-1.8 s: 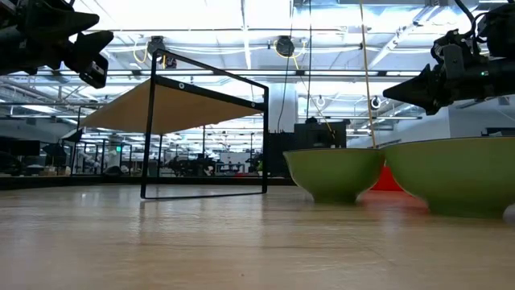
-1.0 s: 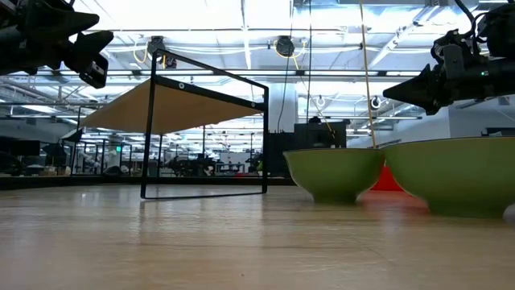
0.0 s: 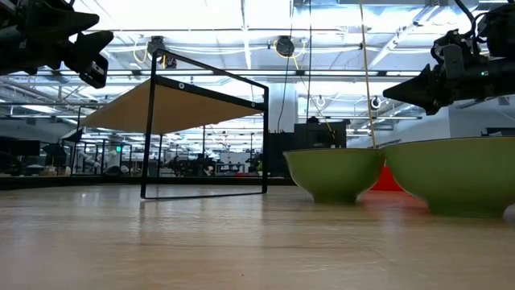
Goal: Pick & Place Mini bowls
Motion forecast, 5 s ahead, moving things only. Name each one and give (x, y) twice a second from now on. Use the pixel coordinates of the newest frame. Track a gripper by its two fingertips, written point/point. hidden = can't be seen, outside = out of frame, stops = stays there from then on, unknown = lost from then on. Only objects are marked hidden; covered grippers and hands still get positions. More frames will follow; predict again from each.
small red bowl: (388, 176) (388, 176) (388, 176) (388, 176) (388, 176) (388, 176) (388, 176) (388, 176) (380, 166) (360, 139) (338, 87)
robot's right gripper: (385, 110)/(385, 110) (384, 81)/(384, 81) (387, 68)/(387, 69) (358, 83)/(371, 92) (388, 136)/(405, 137) (403, 162)/(421, 163) (401, 170)/(418, 171) (405, 174)/(422, 174) (409, 173)/(409, 173) (390, 157)/(390, 157) (346, 80)/(346, 80)

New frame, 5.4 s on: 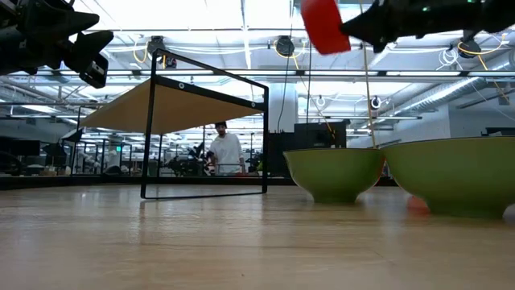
small red bowl: (325, 23) (334, 4) (331, 25) (332, 9) (326, 8) (316, 11) (311, 1) (282, 2) (193, 12) (152, 63) (134, 89)
robot's left gripper: (112, 34)/(96, 21) (120, 26)/(109, 16) (124, 21)/(115, 11) (155, 22)/(156, 15) outside outside outside outside outside (145, 72)/(145, 72) (124, 98)/(124, 98)
robot's right gripper: (336, 25)/(336, 25) outside (345, 17)/(345, 17) outside outside outside outside outside outside stops

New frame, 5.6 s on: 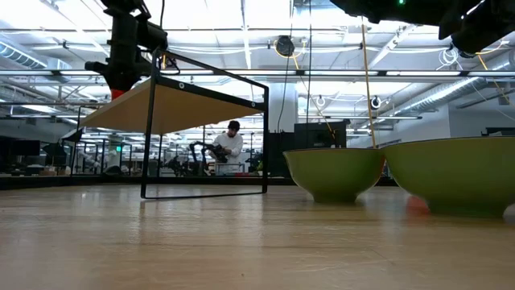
robot's left gripper: (117, 104)/(119, 104) (118, 94)/(127, 95) (167, 2)/outside outside outside outside outside stops
robot's right gripper: outside outside outside (335, 48)/(342, 53) (442, 115)/(459, 116) (461, 154)/(481, 153) (461, 164)/(480, 163) (480, 181)/(493, 180) (485, 186)/(493, 185) (472, 183)/(480, 183) (467, 174)/(475, 176)

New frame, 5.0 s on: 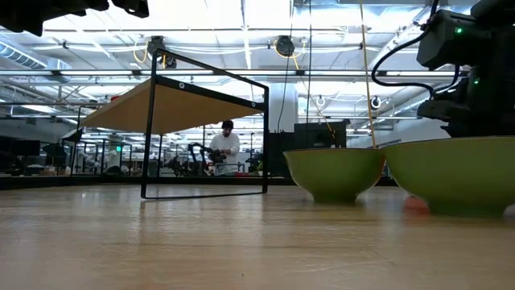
small red bowl: hidden hidden (389, 155) (333, 41) (300, 2) (282, 2) (267, 2) (242, 2) (203, 14) (179, 45) (154, 76)
robot's left gripper: outside outside outside outside outside outside outside outside outside (138, 16)/(138, 16) (140, 69)/(140, 69)
robot's right gripper: (467, 174)/(475, 176) (468, 174)/(473, 175) (428, 159)/(428, 159) (342, 47)/(342, 48) outside outside outside (280, 2)/(284, 3) (280, 55)/(289, 56) (290, 52)/(298, 54) (292, 52)/(299, 55)

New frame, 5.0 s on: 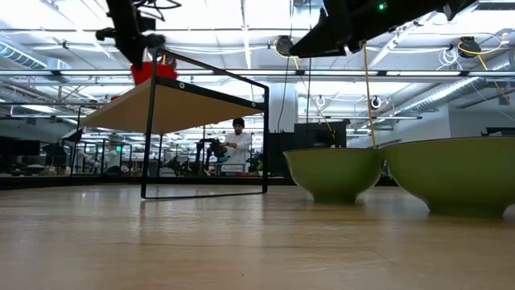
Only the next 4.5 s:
small red bowl: (154, 76) (143, 79) (133, 90) (131, 94) (127, 96) stops
robot's left gripper: (140, 69)/(140, 69) (124, 78)/(124, 78) (124, 87)/(125, 87) (119, 86)/(120, 86) (117, 86)/(129, 87) (125, 74)/(134, 73) (108, 82)/(108, 82) (114, 71)/(114, 71) (110, 81)/(110, 81) (118, 81)/(118, 81)

